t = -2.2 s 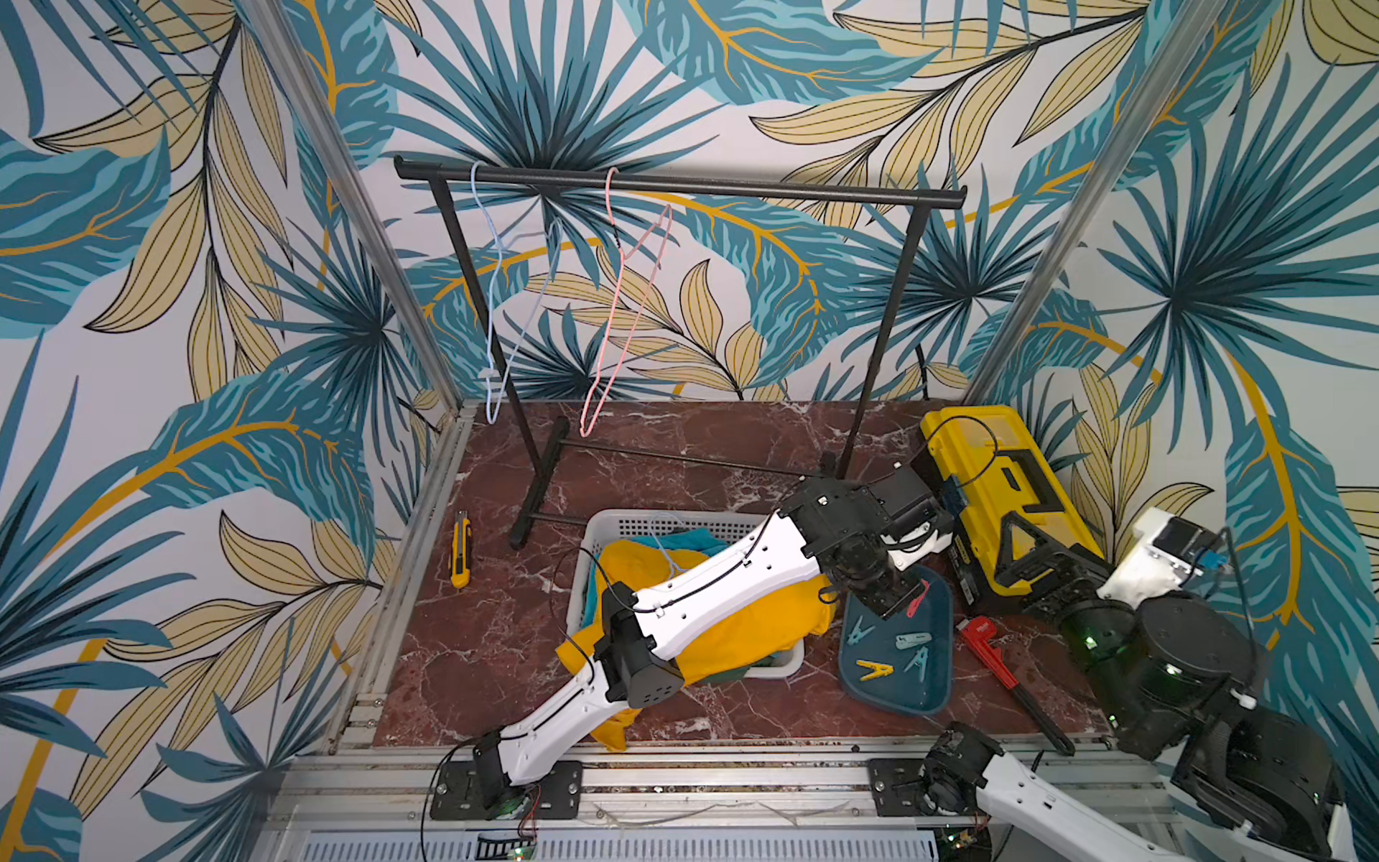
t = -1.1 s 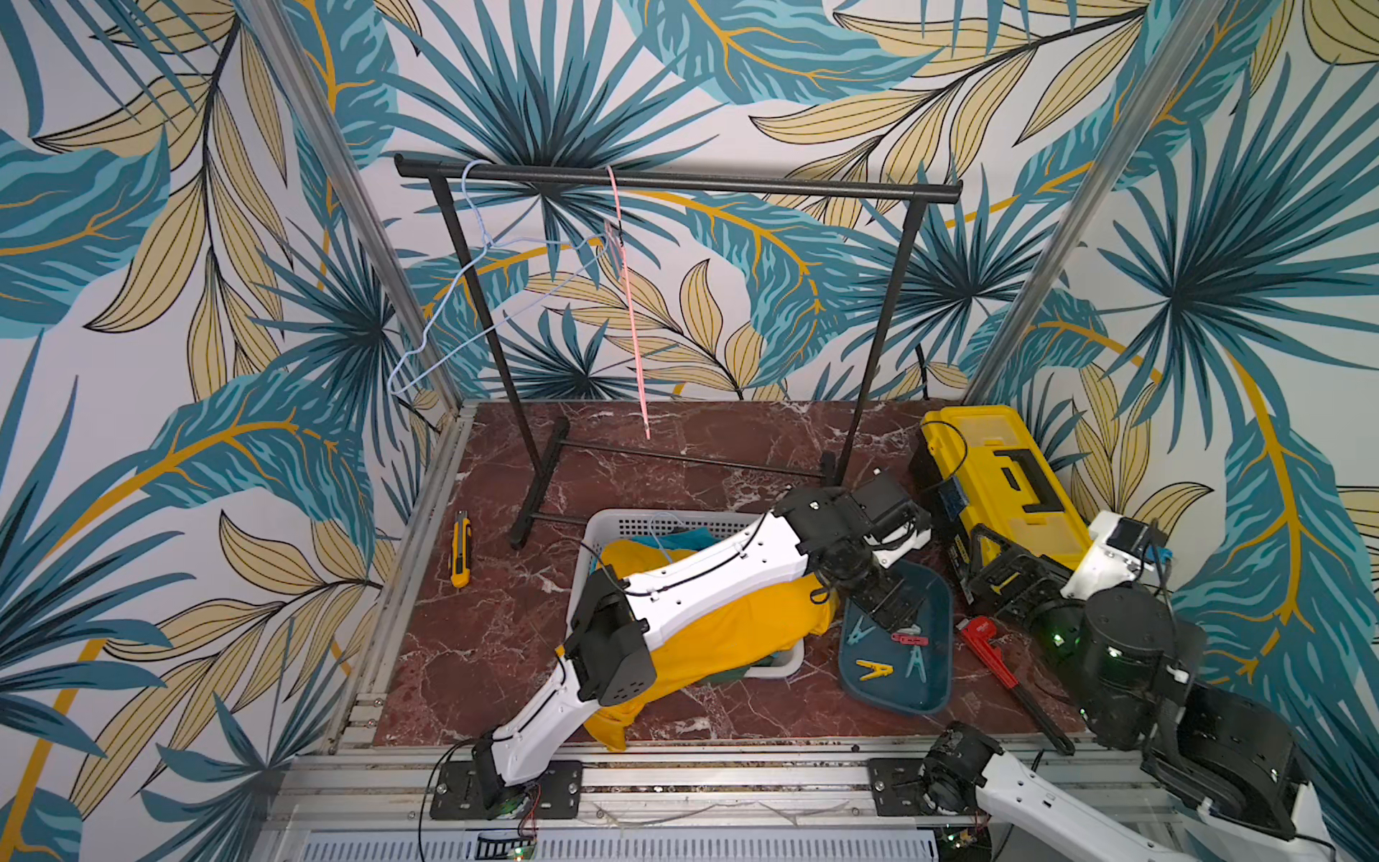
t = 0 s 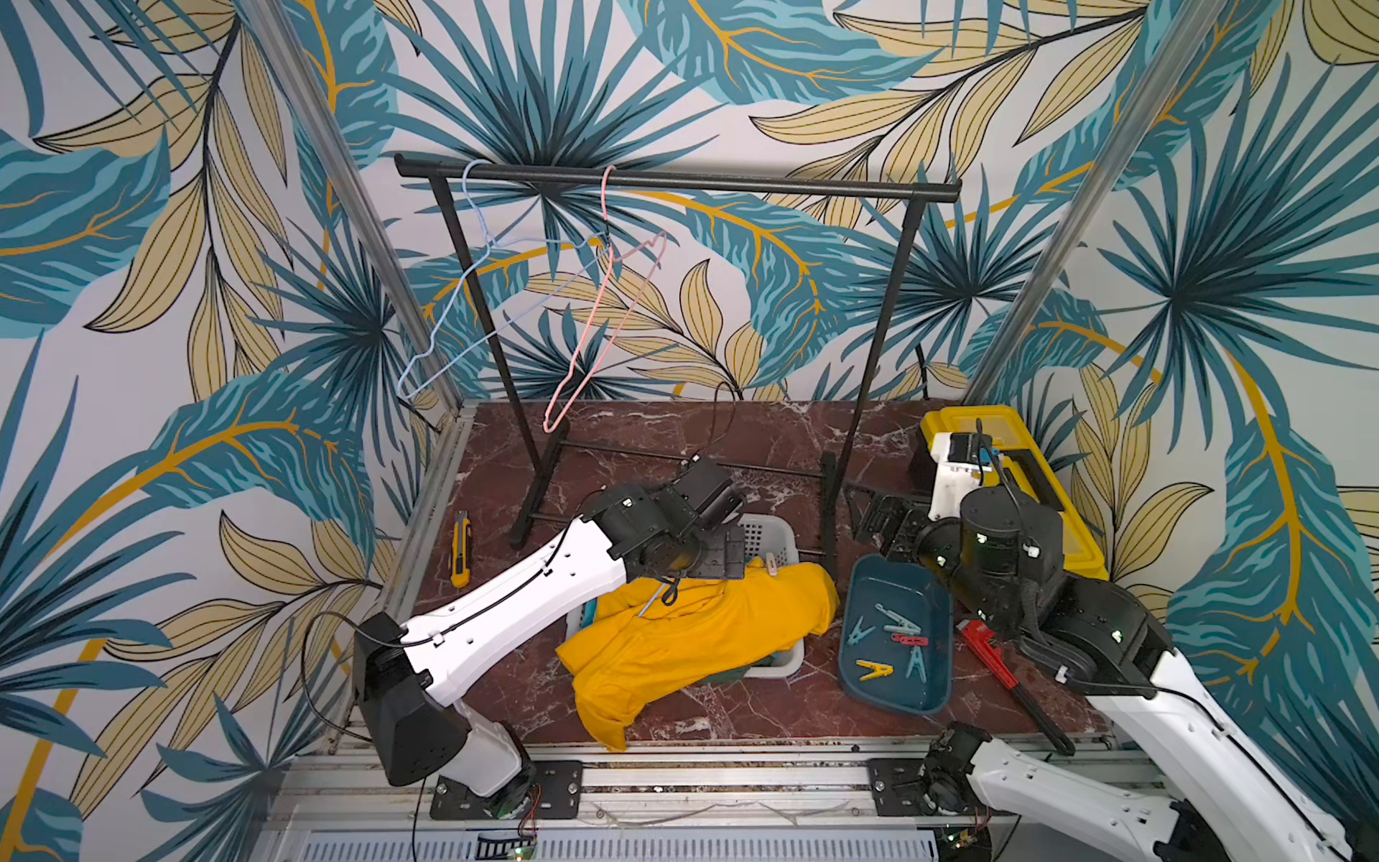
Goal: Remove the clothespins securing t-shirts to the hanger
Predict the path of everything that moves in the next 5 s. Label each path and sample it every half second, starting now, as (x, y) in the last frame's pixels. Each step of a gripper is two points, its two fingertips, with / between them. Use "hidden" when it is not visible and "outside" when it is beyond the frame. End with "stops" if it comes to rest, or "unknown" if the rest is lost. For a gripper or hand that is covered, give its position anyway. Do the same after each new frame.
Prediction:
yellow t-shirt: (685, 627) (685, 627) (685, 627) (685, 627) (670, 629) (664, 611) (664, 594) (676, 583) stops
pale blue wire hanger: (687, 595) (687, 595) (687, 595) (692, 595) (685, 593) (675, 562) (670, 534) (675, 518) stops
robot's left gripper: (675, 558)/(737, 558) (638, 559)/(691, 540) (656, 551)/(688, 538) (674, 555)/(687, 550) (677, 547)/(679, 547) (675, 492)/(678, 492) (682, 473)/(684, 474) (696, 449)/(697, 450) stops
robot's right gripper: (846, 487)/(907, 491) (822, 499)/(881, 500) (828, 506)/(885, 509) (836, 504)/(892, 511) (838, 502)/(894, 510) (836, 502)/(892, 509) (795, 545)/(840, 541) (769, 558)/(798, 550) (774, 543)/(798, 536) (765, 537)/(782, 530) (770, 537)/(782, 531)

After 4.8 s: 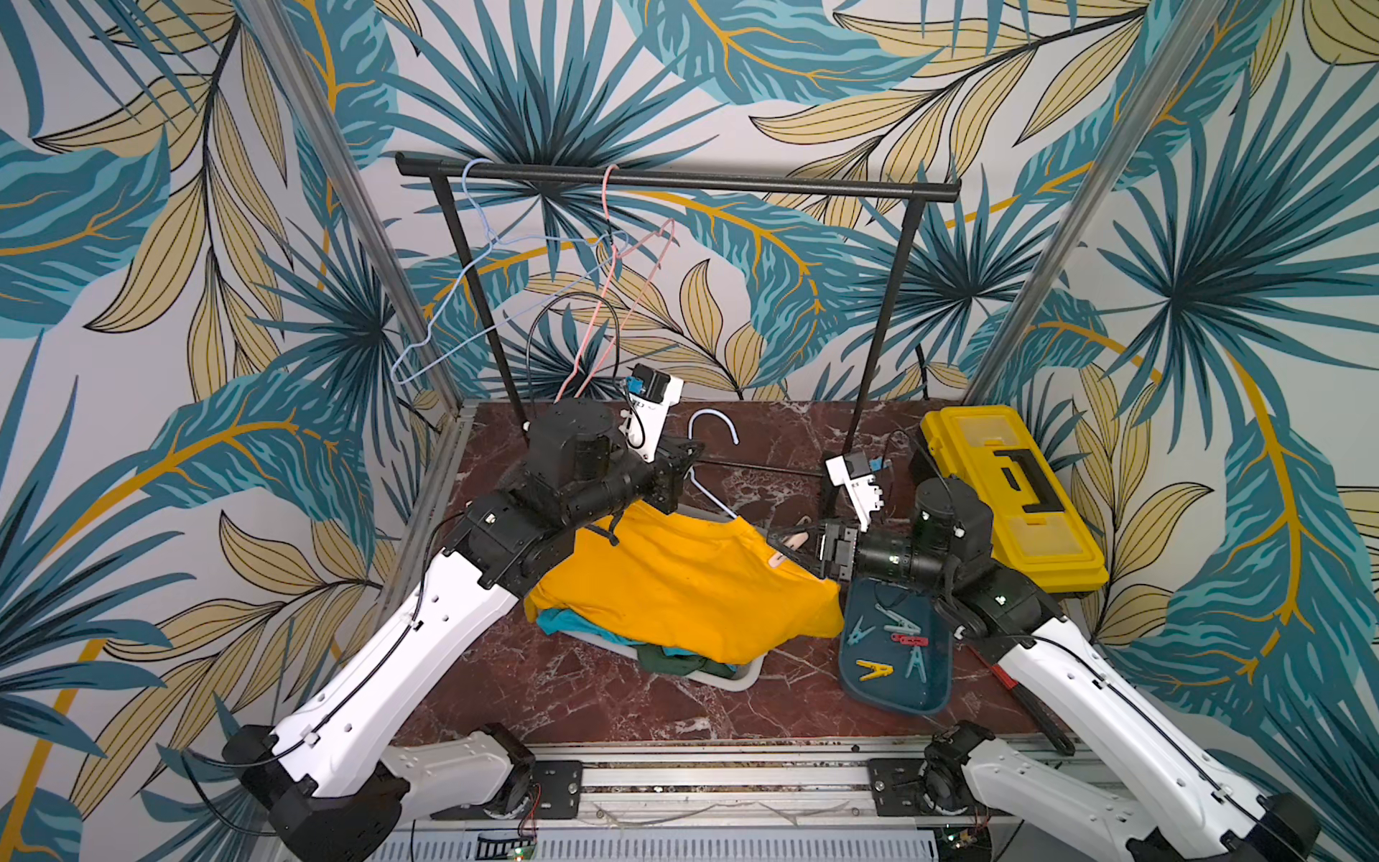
pale pink clothespin: (786, 550) (788, 550) (791, 548) (794, 546) (817, 531) (897, 571) (885, 637) (875, 659) stops
pale blue wire hanger: (679, 515) (683, 515) (684, 516) (685, 517) (688, 519) (689, 519) (693, 519) (697, 519) (701, 519) (707, 519) (715, 518)
robot's left gripper: (699, 444)/(701, 445) (701, 446)/(703, 447) (703, 446)/(705, 447) (705, 447)/(707, 448) (711, 451)/(712, 452) (711, 451)/(713, 452) (716, 450)/(718, 451) (717, 450)/(719, 450) (726, 450)/(727, 451) (732, 447)/(734, 448) (741, 443)/(742, 444)
robot's right gripper: (769, 537)/(782, 531) (773, 536)/(784, 532) (779, 539)/(786, 536) (783, 534)/(787, 533) (797, 512)/(802, 512) (903, 550)/(914, 556) (904, 598)/(933, 615) (888, 571)/(926, 589) (808, 495)/(843, 500) (761, 472)/(787, 474) (743, 485)/(764, 481)

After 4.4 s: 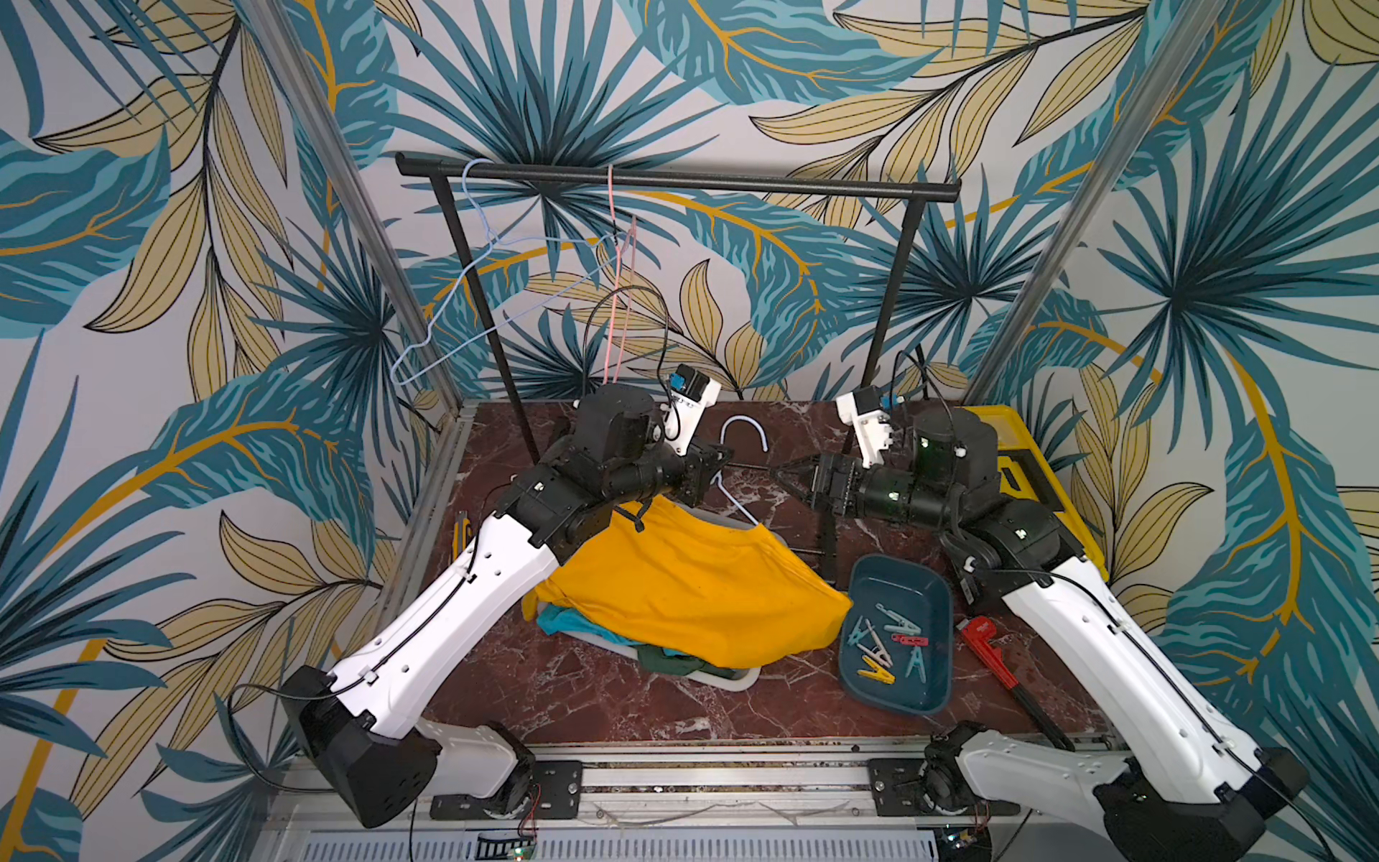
pale blue wire hanger: (705, 519) (713, 519) (721, 518) (729, 518) (731, 522) (736, 530) (739, 529) (743, 528) (749, 534) (756, 547) (753, 549)
robot's left gripper: (729, 452)/(731, 452) (737, 445)/(738, 446) (749, 443)/(750, 444) (757, 445)/(758, 446) (730, 429)/(777, 451) (659, 461)/(717, 466) (648, 494)/(705, 492) (679, 506)/(697, 505) (681, 492)/(683, 492) (634, 483)/(668, 474) (631, 491)/(671, 476)
robot's right gripper: (771, 473)/(800, 475) (749, 479)/(771, 478) (749, 485)/(773, 481) (733, 485)/(749, 482) (735, 484)/(736, 483) (751, 492)/(752, 492) (757, 486)/(758, 486) (756, 486)/(756, 485) (759, 498)/(759, 498) (780, 524)/(780, 524) (776, 527)/(777, 526)

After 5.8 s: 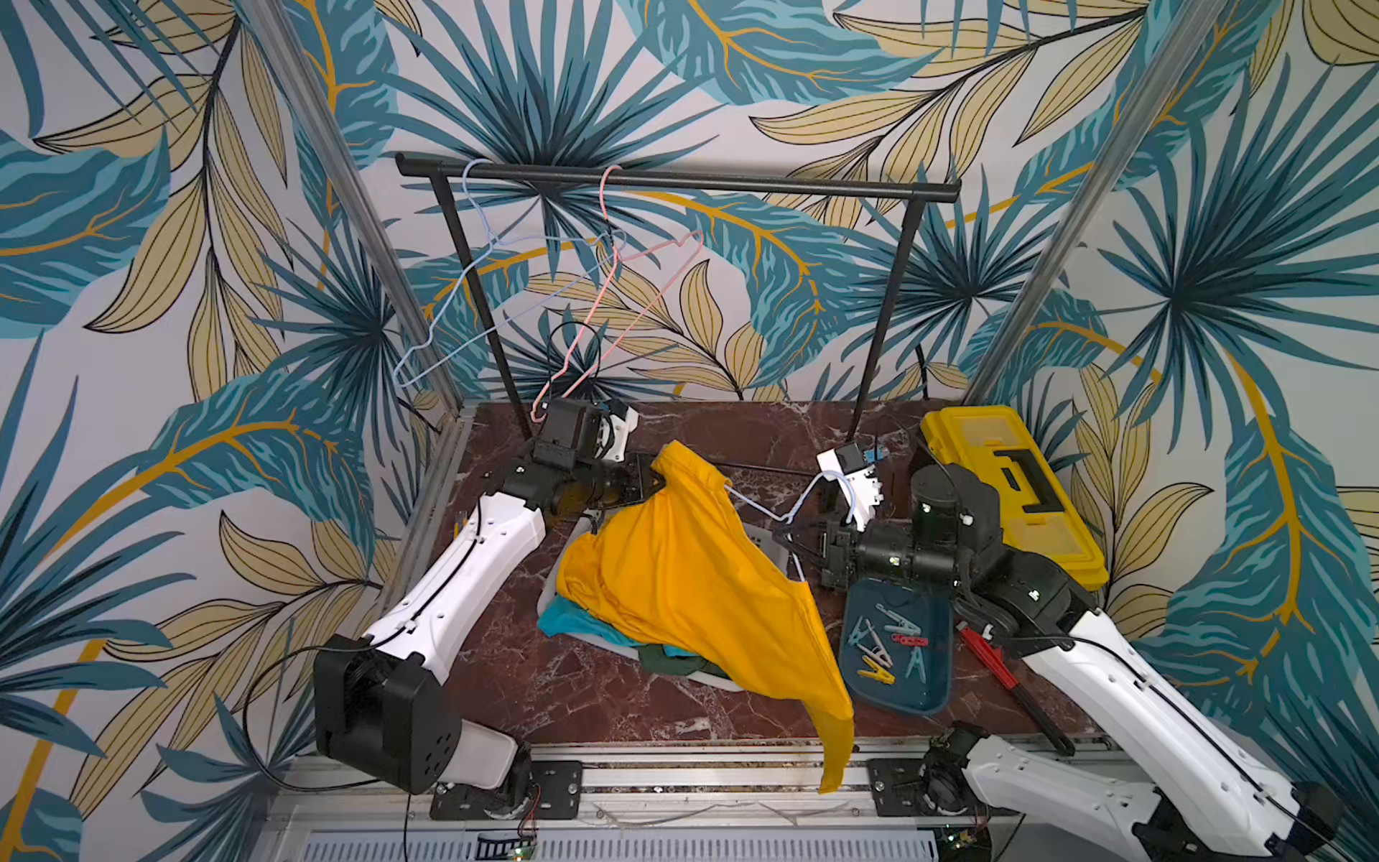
yellow t-shirt: (709, 586) (709, 584) (712, 579) (701, 570) (679, 566) (686, 590) (689, 603) (689, 607) (685, 601) (678, 592) (671, 584)
pale blue wire hanger: (752, 552) (771, 575) (799, 556) (795, 513) (763, 445) (795, 421) (827, 425) (860, 455) (869, 467) stops
robot's left gripper: (662, 482)/(662, 481) (628, 464)/(629, 464) (611, 470)/(611, 469) (595, 474)/(595, 474) (590, 486)/(590, 486) (646, 518)/(647, 518) (675, 573)/(722, 583) (713, 605)/(757, 636) (707, 626)/(752, 662) (718, 631)/(719, 631) (673, 552)/(674, 552)
robot's right gripper: (775, 532)/(775, 531) (804, 561)/(804, 561) (827, 555)/(828, 555) (808, 491)/(809, 491) (759, 395)/(760, 395) (796, 374)/(797, 373) (854, 415)/(855, 415) (887, 443)/(888, 443) (894, 449)/(895, 449) (898, 450)/(899, 450) (887, 459)/(889, 459)

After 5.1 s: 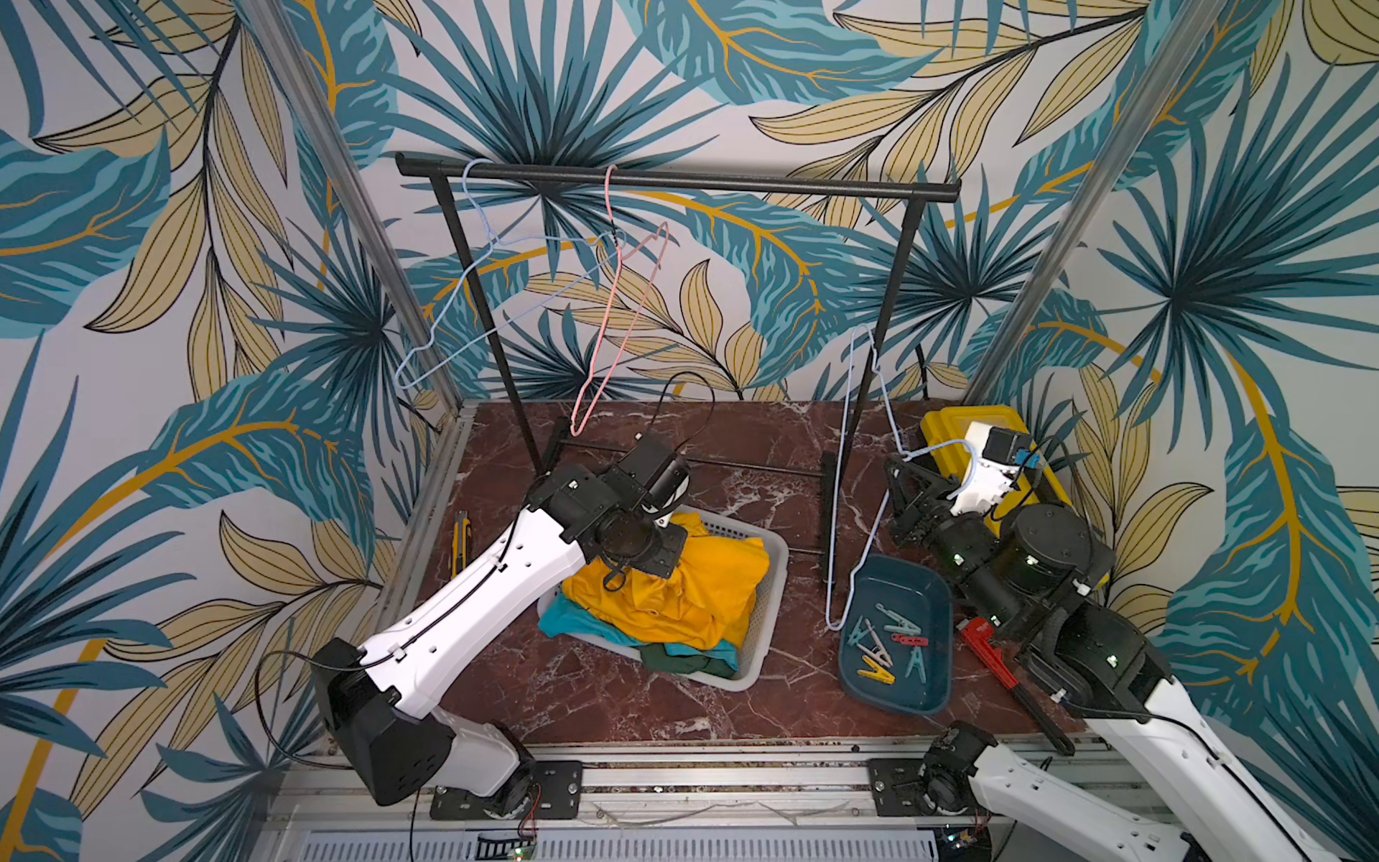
pale blue wire hanger: (870, 476) (864, 523) (824, 574) (803, 590) (796, 587) (796, 590) (800, 590) (792, 574) (770, 538) (771, 499) (778, 469)
robot's left gripper: (664, 555)/(665, 555) (651, 562)/(703, 579) (666, 481)/(707, 488) (694, 461)/(718, 461) (706, 463)/(717, 462) (712, 461)/(713, 460) (711, 458)/(711, 458) (707, 428)/(707, 427) (701, 410)/(701, 409) (713, 358)/(713, 357) (727, 343)/(728, 342)
robot's right gripper: (887, 459)/(888, 459) (879, 487)/(880, 487) (843, 545)/(844, 545) (818, 561)/(818, 560) (808, 554)/(809, 554) (812, 557)/(815, 555) (834, 561)/(859, 559) (808, 559)/(829, 555) (811, 559)/(830, 555) (775, 490)/(777, 479) (753, 452)/(745, 440)

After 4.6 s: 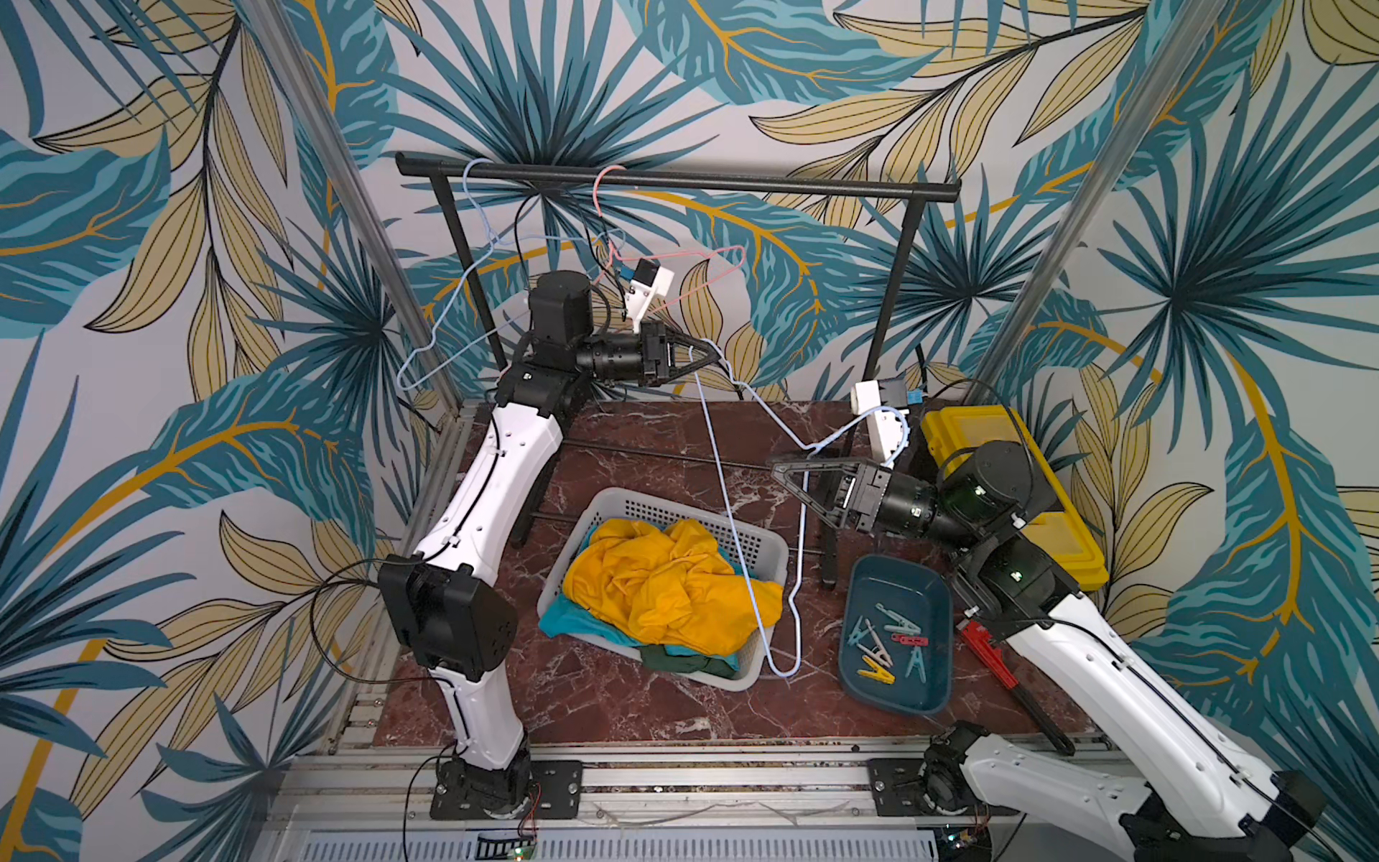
pale blue wire hanger: (778, 491) (778, 461) (767, 457) (781, 392) (769, 357) (740, 340) (713, 317) (687, 263) (690, 259) (712, 299) (782, 297)
robot's left gripper: (719, 355)/(720, 354) (728, 336)/(729, 335) (721, 316)/(722, 316) (648, 273)/(648, 272) (625, 286)/(625, 286) (586, 274)/(587, 274) (547, 266)/(547, 266) (517, 227)/(518, 227) (557, 217)/(558, 217) (566, 267)/(576, 266) (542, 380)/(596, 370)
robot's right gripper: (770, 473)/(768, 460) (753, 456)/(745, 443) (764, 503)/(774, 492) (792, 546)/(826, 551) (827, 548)/(871, 553) (870, 540)/(924, 552) (871, 536)/(926, 551) (869, 533)/(922, 550) (863, 521)/(914, 538) (857, 517)/(908, 535) (840, 514)/(889, 530)

